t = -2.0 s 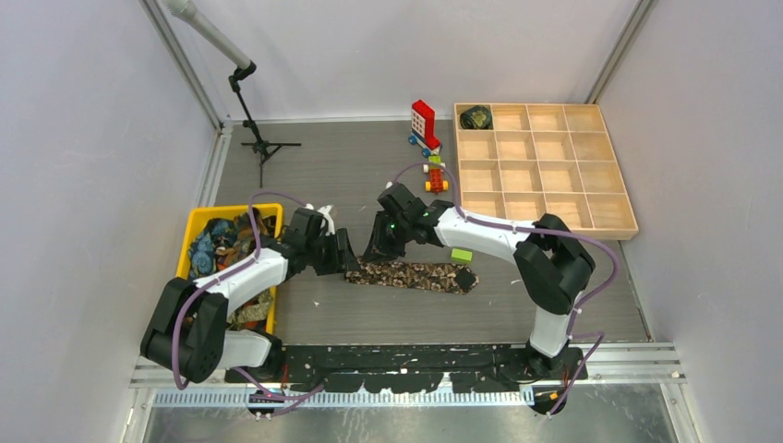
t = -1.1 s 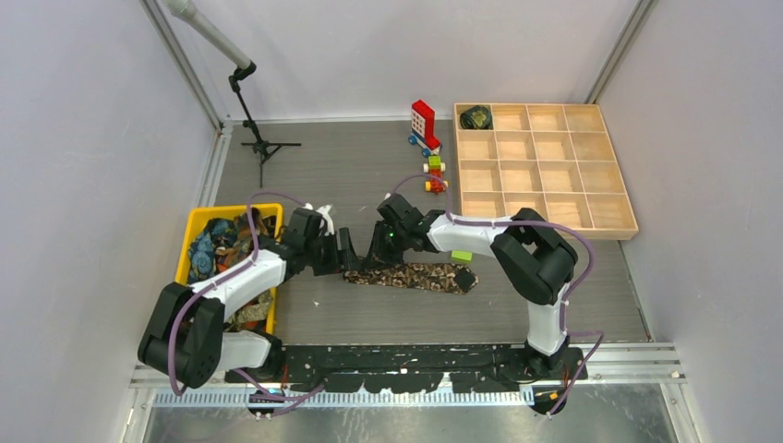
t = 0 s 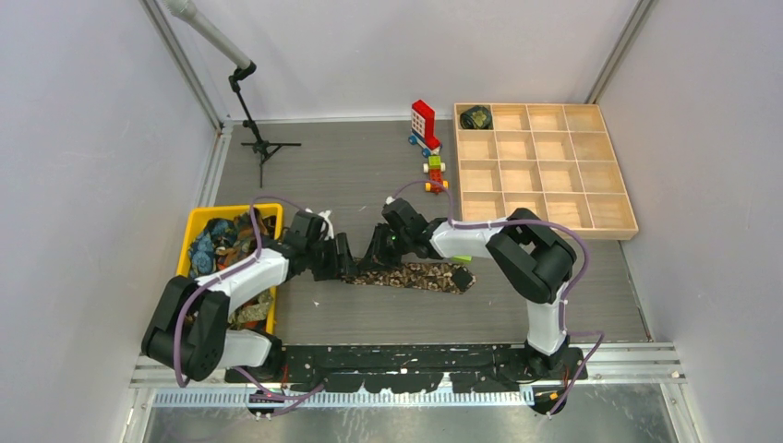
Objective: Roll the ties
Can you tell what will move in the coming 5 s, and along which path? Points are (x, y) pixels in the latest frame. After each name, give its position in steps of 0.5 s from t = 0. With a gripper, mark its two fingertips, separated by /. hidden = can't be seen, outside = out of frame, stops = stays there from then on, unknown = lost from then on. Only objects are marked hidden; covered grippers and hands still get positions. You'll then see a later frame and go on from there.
brown floral patterned tie: (409, 275) (406, 274) (404, 273) (397, 272) (386, 269) stops
robot's left gripper: (341, 276)/(358, 272) (349, 275)/(356, 274) (344, 275)/(350, 275) (333, 269)/(339, 269) (325, 265)/(332, 266) (333, 262)/(339, 264) (345, 265)/(351, 268) (347, 268)/(360, 276) (349, 262)/(371, 274) (330, 254)/(356, 261) (308, 273)/(324, 272)
robot's right gripper: (361, 268)/(365, 269) (360, 268)/(364, 269) (364, 266)/(369, 267) (362, 267)/(366, 268) (402, 238)/(407, 240) (435, 228)/(440, 231) (440, 230)/(445, 233) (442, 231)/(447, 234) (441, 226)/(445, 229) (422, 229)/(427, 231) (366, 224)/(373, 227)

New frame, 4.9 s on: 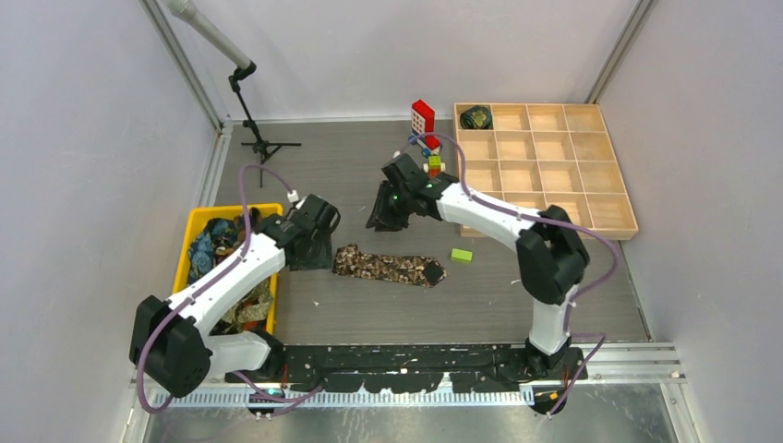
robot's left gripper: (308, 266)/(325, 265) (322, 292)/(330, 290) (336, 283)/(341, 281) (338, 280)/(342, 278) (337, 279)/(342, 277) (321, 279)/(327, 277) (296, 272)/(317, 266) (298, 263)/(321, 257) (304, 259)/(332, 254) (314, 263)/(342, 257) (326, 268)/(350, 262)
robot's right gripper: (370, 225)/(377, 228) (354, 235)/(357, 236) (350, 247)/(350, 247) (344, 255)/(345, 255) (344, 247)/(352, 249) (355, 221)/(368, 224) (339, 239)/(343, 240) (345, 248)/(347, 248) (352, 257)/(354, 258) (358, 259)/(359, 259) (361, 261)/(362, 261)

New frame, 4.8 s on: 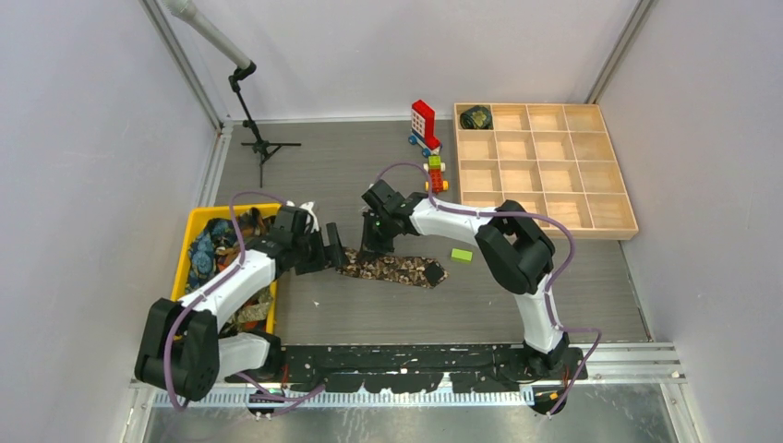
brown floral patterned tie: (389, 267) (389, 267) (389, 267) (380, 260) (373, 256) (369, 256) (367, 256) (365, 256) (363, 257) (367, 258) (369, 258)
robot's left gripper: (322, 267)/(348, 261) (333, 269)/(352, 263) (346, 267)/(352, 264) (334, 264)/(340, 261) (327, 263)/(334, 260) (324, 260)/(331, 258) (321, 259)/(328, 258) (320, 256)/(327, 255) (320, 254)/(327, 254) (331, 249)/(337, 251) (341, 253)/(346, 256)
robot's right gripper: (360, 260)/(361, 260) (361, 261)/(362, 261) (362, 261)/(364, 261) (357, 254)/(364, 255) (349, 259)/(353, 260) (353, 259)/(357, 260) (368, 253)/(371, 254) (368, 259)/(371, 260) (381, 245)/(385, 246) (428, 234)/(432, 236) (433, 229)/(437, 232)

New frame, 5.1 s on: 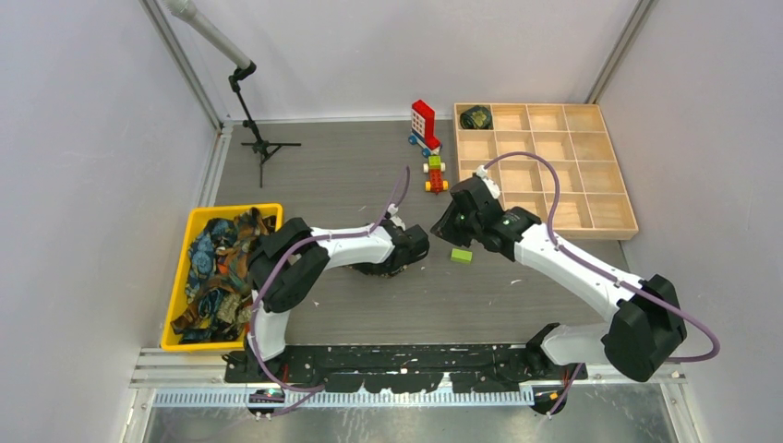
robot's left gripper: (341, 253)/(349, 259) (347, 253)/(360, 263) (342, 242)/(363, 252) (311, 245)/(337, 244) (311, 247)/(334, 239) (314, 251)/(335, 242) (319, 250)/(339, 241) (319, 253)/(339, 244) (319, 253)/(339, 244) (320, 254)/(340, 246) (327, 257)/(347, 248)
robot's right gripper: (433, 230)/(438, 232) (434, 228)/(438, 231) (428, 222)/(433, 225) (382, 231)/(389, 234) (355, 239)/(362, 241) (354, 242)/(358, 243) (352, 244)/(357, 246) (351, 237)/(358, 241) (349, 252)/(353, 254) stops

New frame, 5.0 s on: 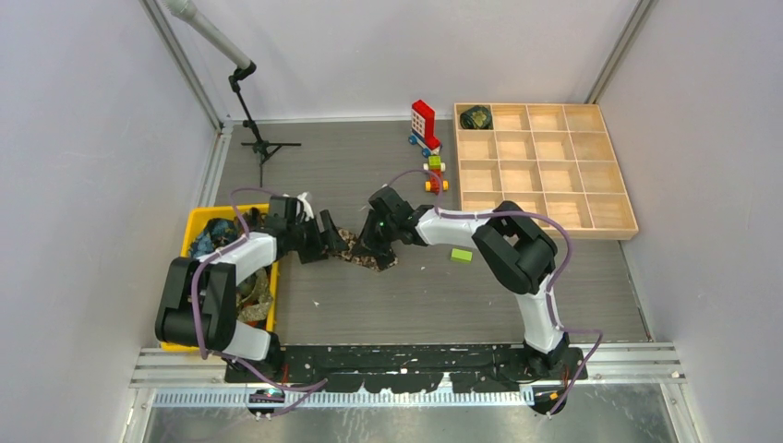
brown floral patterned tie: (362, 250) (360, 246) (358, 246) (384, 244) (391, 244) (391, 244) (392, 244) (393, 245) (393, 246) (394, 254) (386, 265)
robot's left gripper: (327, 256)/(347, 247) (313, 252)/(339, 242) (303, 244)/(329, 235) (304, 245)/(330, 236) (319, 244)/(342, 237) (329, 242)/(350, 234) (342, 248)/(362, 241) (357, 247)/(376, 241) (368, 245)/(376, 243) (368, 253)/(375, 251) (358, 263)/(365, 262)
robot's right gripper: (354, 251)/(356, 252) (356, 251)/(359, 252) (359, 253)/(362, 254) (384, 249)/(387, 250) (385, 243)/(394, 246) (375, 231)/(383, 233) (378, 239)/(383, 241) (380, 240)/(384, 242) (382, 239)/(388, 242) (399, 244)/(405, 247) (392, 268)/(398, 270)

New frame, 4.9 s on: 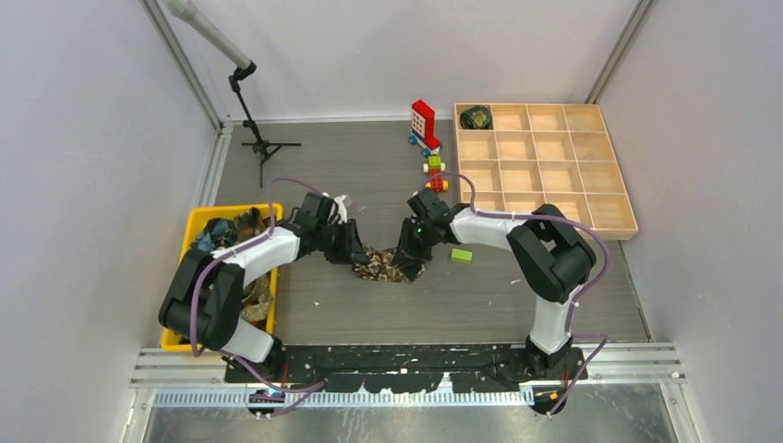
brown floral patterned tie: (388, 264) (375, 270) (367, 267) (360, 261) (369, 259) (373, 260) (365, 259) (358, 256) stops
robot's left gripper: (360, 261)/(368, 260) (348, 266)/(356, 266) (339, 253)/(349, 256) (343, 246)/(351, 252) (350, 245)/(355, 252) (355, 244)/(365, 261) (353, 242)/(370, 262) (325, 232)/(350, 241) (330, 242)/(353, 248) (332, 249)/(354, 254) (333, 252)/(353, 256)
robot's right gripper: (393, 264)/(399, 266) (399, 260)/(405, 261) (416, 254)/(422, 256) (431, 252)/(438, 254) (443, 249)/(450, 252) (446, 249)/(453, 252) (449, 237)/(455, 240) (433, 233)/(450, 241) (392, 238)/(415, 251) (370, 249)/(392, 260) (358, 250)/(374, 259)

